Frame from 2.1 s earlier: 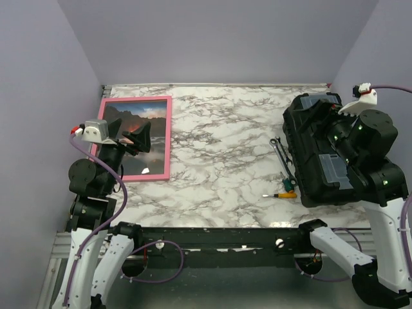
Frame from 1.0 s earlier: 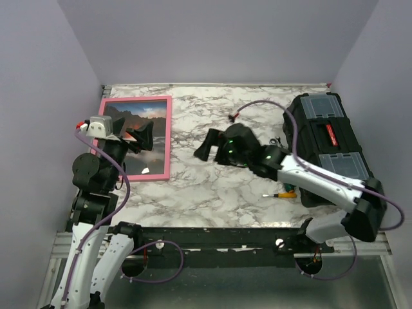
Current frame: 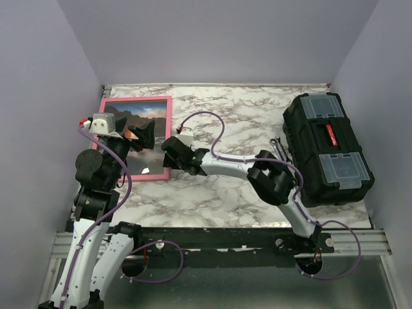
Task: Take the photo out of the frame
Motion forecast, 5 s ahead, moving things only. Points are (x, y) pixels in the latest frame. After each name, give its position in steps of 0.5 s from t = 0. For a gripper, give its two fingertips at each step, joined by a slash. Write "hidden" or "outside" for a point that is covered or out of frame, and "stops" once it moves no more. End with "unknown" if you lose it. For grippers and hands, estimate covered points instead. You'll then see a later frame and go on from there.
pink picture frame: (133, 137) (133, 137) (133, 137) (137, 140) (153, 151) stops
robot's left gripper: (127, 117)/(153, 119) (129, 117)/(155, 119) (131, 117)/(157, 119) (133, 117)/(158, 119) (156, 122)/(174, 118) (182, 137)/(194, 132) (172, 135)/(188, 131) (164, 169)/(178, 164) (171, 184)/(181, 176) (168, 190)/(176, 176) (174, 195)/(177, 179)
robot's right gripper: (165, 161)/(175, 162) (165, 161)/(175, 162) (165, 161)/(173, 162) (168, 161)/(169, 161) (192, 171)/(192, 171) (198, 167)/(199, 167) (190, 161)/(198, 160) (192, 174)/(202, 173) (191, 177)/(199, 176) (194, 176)/(199, 175) (193, 173)/(197, 173)

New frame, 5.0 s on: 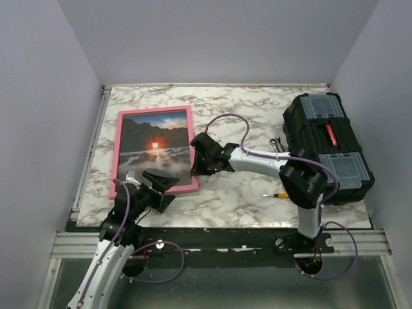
pink picture frame: (154, 150) (151, 148) (150, 149) (150, 150) (150, 150) (150, 148) (152, 145) (154, 143) (154, 143) (153, 142) (150, 138)
robot's left gripper: (174, 195)/(177, 179) (172, 194)/(175, 178) (170, 186)/(172, 171) (146, 169)/(161, 159) (147, 165)/(167, 161) (155, 166)/(174, 165) (173, 177)/(193, 184) (186, 169)/(200, 186) (188, 168)/(196, 183) (190, 166)/(192, 170) (182, 163)/(186, 167)
robot's right gripper: (193, 173)/(197, 173) (188, 170)/(192, 171) (182, 164)/(182, 164) (178, 165)/(191, 166) (183, 165)/(192, 165) (187, 164)/(187, 164) (191, 156)/(192, 156) (192, 153)/(194, 153) (192, 153)/(194, 153) (189, 149)/(196, 150) (192, 129)/(206, 138)

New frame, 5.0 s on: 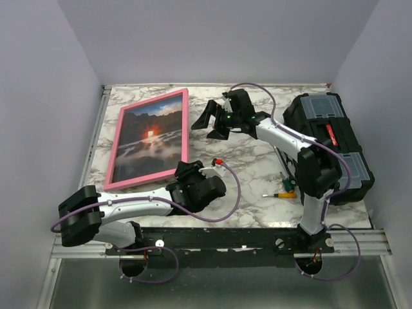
pink picture frame: (150, 138) (149, 139) (149, 139) (155, 137) (171, 134) (216, 127) (249, 125) (261, 126) (248, 128) (241, 129) (234, 130)
robot's left gripper: (182, 163)/(186, 167) (178, 165)/(183, 168) (178, 166)/(182, 170) (178, 165)/(195, 176) (164, 140)/(188, 152) (147, 114)/(174, 121) (144, 119)/(169, 124) (157, 124)/(180, 128) (193, 122)/(205, 108) (211, 109)/(220, 90) (212, 111)/(222, 97)
robot's right gripper: (192, 129)/(206, 137) (177, 134)/(185, 143) (173, 136)/(175, 139) (176, 140)/(178, 143) (192, 135)/(195, 137) (239, 119)/(243, 121) (266, 112)/(272, 112) (261, 111)/(267, 111) (240, 113)/(246, 113) (222, 118)/(229, 117) (216, 121)/(222, 120)

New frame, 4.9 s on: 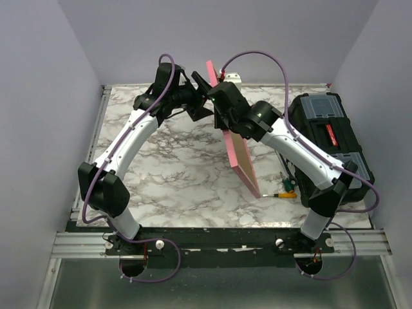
pink picture frame: (234, 130) (230, 133) (225, 147) (214, 153) (204, 152) (199, 153) stops
orange-handled screwdriver: (281, 195) (282, 195) (285, 195) (286, 195) (286, 195) (286, 195) (286, 195) (286, 195) (285, 195) (284, 195) (269, 185)
robot's left gripper: (212, 111)/(223, 96) (210, 113)/(215, 108) (195, 133)/(198, 131) (174, 145)/(178, 143) (162, 145)/(165, 143) (141, 140)/(152, 133) (165, 107)/(181, 105) (173, 114)/(188, 115) (174, 114)/(190, 115) (176, 114)/(191, 115) (188, 118)/(201, 118)
robot's right gripper: (217, 120)/(223, 119) (208, 126)/(214, 125) (194, 145)/(217, 139) (222, 154)/(245, 151) (223, 160)/(245, 157) (232, 163)/(255, 162) (261, 176)/(280, 187) (276, 191)/(289, 205) (277, 194)/(281, 199) (277, 201)/(279, 203) (261, 184)/(263, 186)

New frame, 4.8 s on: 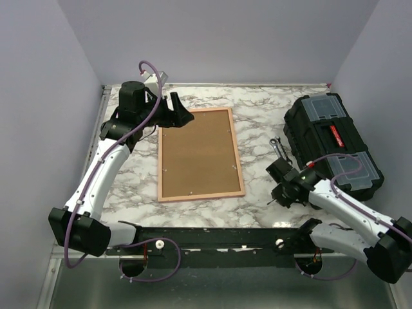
orange-handled screwdriver: (283, 196) (252, 172) (222, 149) (219, 142) (228, 134) (238, 120) (227, 128) (227, 129) (239, 134) (244, 139) (249, 144)
robot's left gripper: (179, 115)/(193, 116) (202, 128)/(211, 127) (210, 132)/(217, 131) (215, 136)/(220, 135) (211, 129)/(219, 133) (220, 137)/(231, 148) (216, 137)/(225, 146) (222, 145)/(222, 146) (230, 149)/(230, 149) (238, 159)/(238, 159) (239, 160)/(239, 160)
robot's right gripper: (276, 198)/(278, 200) (237, 167)/(239, 167) (214, 154)/(216, 154) (211, 154)/(213, 154) (219, 143)/(221, 144) (228, 130)/(229, 132) (221, 139)/(222, 140) (220, 138)/(222, 140) (234, 143)/(249, 140) (239, 159)/(250, 150) (247, 140)/(252, 136)

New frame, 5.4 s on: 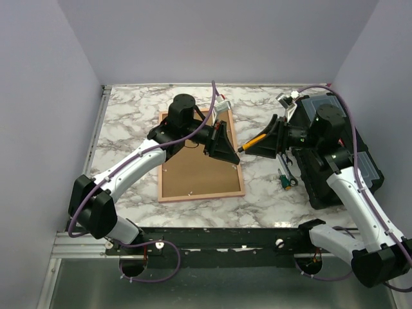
orange-handled screwdriver: (249, 144) (250, 144) (250, 144) (252, 142) (253, 143) (249, 152) (248, 153) (247, 153) (247, 153) (246, 154) (245, 157)
robot's left gripper: (240, 160)/(240, 160) (240, 160)/(240, 161) (240, 161)/(240, 161) (238, 156)/(238, 160) (189, 126)/(202, 126) (161, 156)/(171, 154) (157, 154)/(164, 152) (156, 153)/(162, 151) (157, 158)/(166, 155) (181, 172)/(190, 171) (205, 196)/(208, 196)
robot's right gripper: (246, 150)/(246, 145) (244, 148)/(244, 145) (245, 147)/(245, 145) (245, 142)/(246, 141) (251, 140)/(254, 140) (240, 156)/(244, 156) (238, 155)/(241, 155) (237, 154)/(241, 154) (237, 154)/(240, 154) (238, 156)/(241, 156) (239, 160)/(242, 160)

